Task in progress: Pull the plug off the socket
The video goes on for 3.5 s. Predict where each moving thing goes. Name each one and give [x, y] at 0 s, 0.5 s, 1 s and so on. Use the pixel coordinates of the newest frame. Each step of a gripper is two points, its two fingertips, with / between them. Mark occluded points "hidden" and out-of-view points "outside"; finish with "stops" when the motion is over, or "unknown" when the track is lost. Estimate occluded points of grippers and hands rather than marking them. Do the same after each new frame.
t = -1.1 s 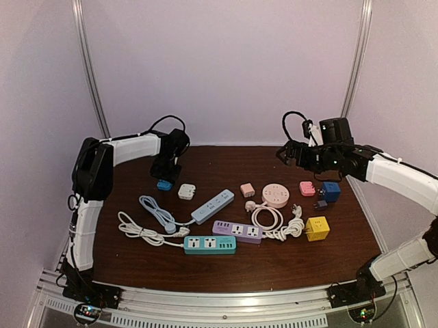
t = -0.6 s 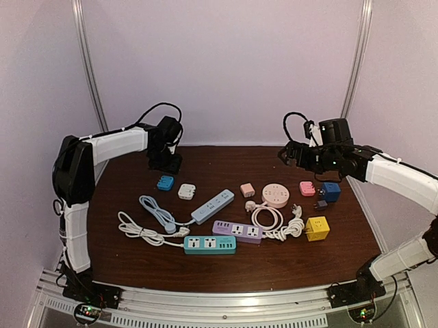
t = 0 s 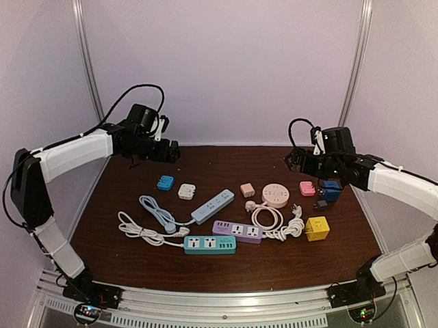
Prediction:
robot's left gripper: [157, 153]/[179, 155] [131, 157]/[154, 156] [111, 164]/[133, 161] [91, 179]/[115, 177] [90, 186]/[114, 185] [95, 177]/[119, 177] stops
robot's right gripper: [286, 159]/[308, 166] [297, 156]/[321, 159] [330, 165]/[353, 171] [337, 177]/[360, 182] [333, 177]/[356, 179] [331, 174]/[354, 176] stops

